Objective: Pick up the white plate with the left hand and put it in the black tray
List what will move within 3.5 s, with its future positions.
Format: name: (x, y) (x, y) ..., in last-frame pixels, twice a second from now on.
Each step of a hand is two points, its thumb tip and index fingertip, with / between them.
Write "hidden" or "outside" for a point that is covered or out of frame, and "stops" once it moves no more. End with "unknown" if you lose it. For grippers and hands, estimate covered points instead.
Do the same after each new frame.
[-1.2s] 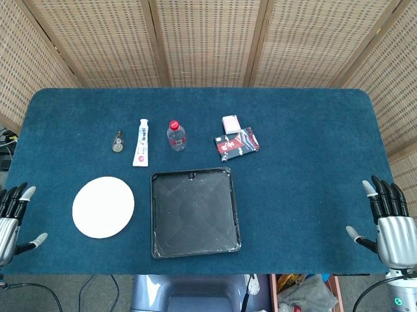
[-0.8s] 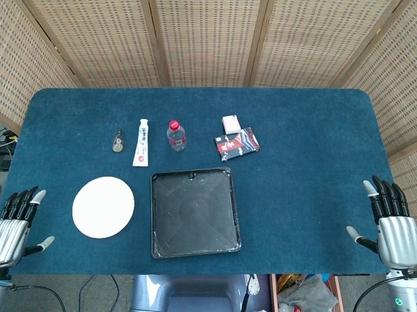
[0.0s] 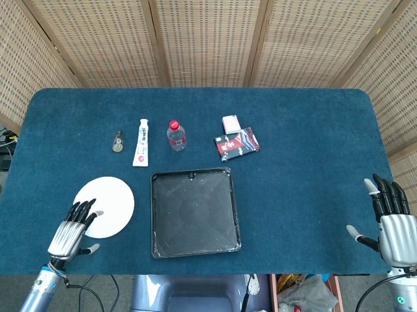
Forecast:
white round plate: (103, 207) (103, 207) (103, 206) (102, 201) (99, 192) (139, 191) (184, 201) (201, 208)
left robot hand: (98, 245)/(102, 213) (100, 242)/(103, 214) (99, 238)/(102, 217) (94, 226)/(97, 212) (86, 208)/(88, 201) (124, 203)/(126, 197) (166, 212)/(171, 206) (179, 222)/(198, 203)
right robot hand: (348, 226)/(366, 180) (348, 226)/(366, 180) (347, 227)/(364, 180) (346, 227)/(364, 180) (347, 226)/(365, 179) (349, 222)/(365, 176) (354, 218)/(372, 172) (357, 217)/(376, 171)

